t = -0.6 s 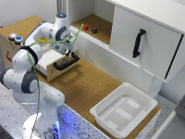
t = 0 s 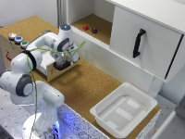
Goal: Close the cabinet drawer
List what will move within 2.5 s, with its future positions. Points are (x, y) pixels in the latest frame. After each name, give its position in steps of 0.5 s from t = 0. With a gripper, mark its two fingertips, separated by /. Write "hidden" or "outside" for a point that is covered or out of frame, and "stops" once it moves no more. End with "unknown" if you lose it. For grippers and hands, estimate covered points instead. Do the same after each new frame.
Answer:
gripper: (72, 60)/(66, 54) (74, 64)/(67, 58) (75, 65)/(68, 59) (75, 65)/(68, 60) (73, 63)/(70, 62) (70, 61)/(68, 60)

